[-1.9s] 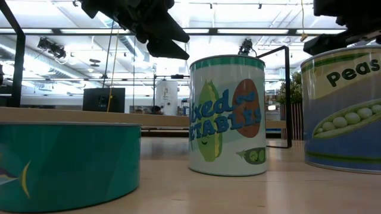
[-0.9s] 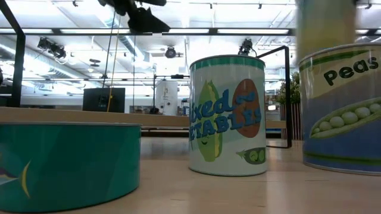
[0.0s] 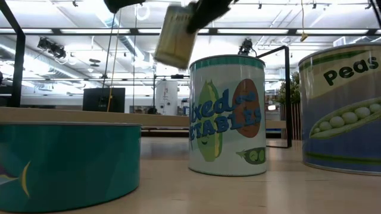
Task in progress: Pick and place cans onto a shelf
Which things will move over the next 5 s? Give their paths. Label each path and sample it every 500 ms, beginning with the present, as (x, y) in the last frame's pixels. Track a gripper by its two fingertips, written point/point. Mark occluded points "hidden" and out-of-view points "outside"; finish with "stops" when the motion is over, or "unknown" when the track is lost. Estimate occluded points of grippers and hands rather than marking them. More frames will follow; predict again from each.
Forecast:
yellow carrots can: (176, 37) (168, 77) (177, 85) (178, 91) (178, 91) (179, 91) (183, 91) stops
robot's left gripper: (146, 0)/outside (143, 5)/outside (141, 8)/outside (141, 8)/outside (140, 9)/outside (141, 10)/outside (141, 10)/outside (141, 10)/outside (140, 12)/outside stops
robot's right gripper: (186, 33)/(177, 40) (177, 73)/(169, 78) (186, 78)/(176, 84) (188, 80)/(177, 87) (180, 72)/(169, 77) (181, 75)/(174, 79) (188, 75)/(180, 79) (188, 73)/(179, 77) (178, 25)/(164, 41) (245, 18)/(213, 43) (311, 27)/(273, 56)

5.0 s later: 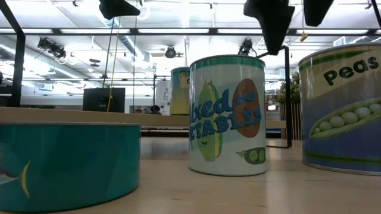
blue peas can: (354, 109) (355, 110) (356, 110) (337, 83) (281, 43) (218, 43) (194, 65) (194, 77) (197, 79) (196, 80) (195, 83)
robot's right gripper: (311, 27)/(273, 56) (306, 57)/(291, 76) (359, 89)/(334, 99) (368, 81)/(329, 92) (276, 3)/(257, 29) (214, 18)/(203, 39) (204, 50)/(186, 58) (204, 68)/(185, 72) (201, 73)/(183, 76) (194, 43)/(180, 49) (180, 36)/(166, 41)

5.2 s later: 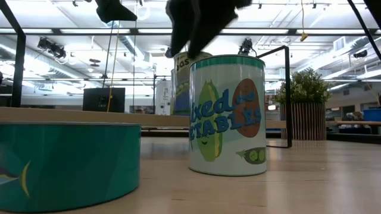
robot's left gripper: (137, 19)/outside (137, 19)/outside (139, 32)/(133, 8) (147, 44)/(144, 30) (152, 51)/(158, 50) (167, 51)/(179, 55) (171, 53)/(184, 55) (173, 53)/(184, 55) (174, 53)/(185, 52) (174, 43)/(184, 49) (172, 51)/(181, 56)
robot's right gripper: (191, 61)/(174, 58) (209, 69)/(188, 60) (217, 55)/(202, 49) (224, 25)/(212, 20) (219, 38)/(210, 28) (217, 54)/(211, 43) (215, 70)/(209, 56) (214, 71)/(209, 56) (213, 70)/(209, 54) (209, 59)/(205, 50) (207, 70)/(203, 56)

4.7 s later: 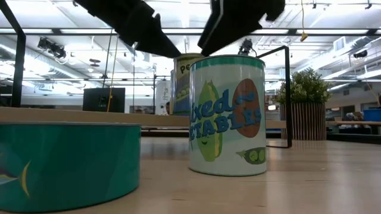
blue peas can: (195, 85) (194, 85) (194, 85) (193, 84) (194, 84) (198, 85) (204, 86) stops
robot's left gripper: (171, 49)/(180, 56) (173, 51)/(181, 55) (174, 48)/(182, 51) (165, 43)/(166, 49) (167, 63)/(169, 78) (171, 66)/(176, 79) (174, 66)/(181, 79) (154, 47)/(155, 56) (139, 55)/(138, 64) (125, 77)/(121, 80) (112, 93)/(102, 97)
robot's right gripper: (203, 57)/(200, 48) (209, 72)/(204, 57) (214, 64)/(210, 51) (231, 66)/(221, 52) (252, 72)/(240, 53) (249, 75)/(242, 58) (253, 70)/(246, 55) (249, 40)/(236, 39) outside/(211, 17) outside/(210, 18) (233, 11)/(213, 25)

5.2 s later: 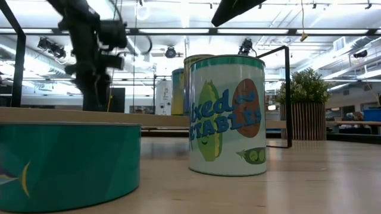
red and white tomato can: hidden hidden hidden hidden hidden (129, 65) (146, 65) (156, 89) (157, 92) (158, 94) (159, 94)
robot's left gripper: (105, 105)/(97, 106) (98, 119)/(94, 122) (105, 130)/(103, 133) (109, 130)/(108, 133) (129, 95)/(130, 90) (130, 75)/(116, 60) (156, 80)/(138, 72) (163, 99)/(150, 97) (167, 96)/(149, 100) (167, 78)/(148, 80) (155, 83)/(137, 89)
robot's right gripper: (235, 13)/(214, 25) (233, 13)/(212, 24) (232, 13)/(211, 24) (231, 11)/(211, 23) (233, 16)/(213, 26) (243, 33)/(222, 36) (246, 36)/(226, 39) (244, 33)/(224, 37) (243, 32)/(224, 37) (241, 30)/(222, 36) (240, 28)/(221, 34)

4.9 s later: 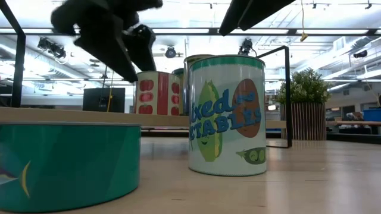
red and white tomato can: (158, 94) (164, 95) (169, 96) stops
robot's left gripper: (154, 80)/(134, 82) (151, 84)/(133, 92) (127, 97)/(118, 103) (137, 108)/(131, 111) (124, 120)/(118, 123) (113, 117)/(106, 121) (97, 108)/(83, 110) (97, 108)/(78, 109) (88, 118)/(68, 122) (92, 122)/(77, 126) (107, 100)/(97, 102)
robot's right gripper: (241, 29)/(221, 35) (241, 27)/(221, 34) (239, 25)/(219, 32) (237, 22)/(217, 30) (236, 22)/(216, 30) (236, 21)/(216, 29) (233, 18)/(213, 26) (232, 17)/(212, 26) (230, 15)/(211, 24) (228, 12)/(209, 22) outside

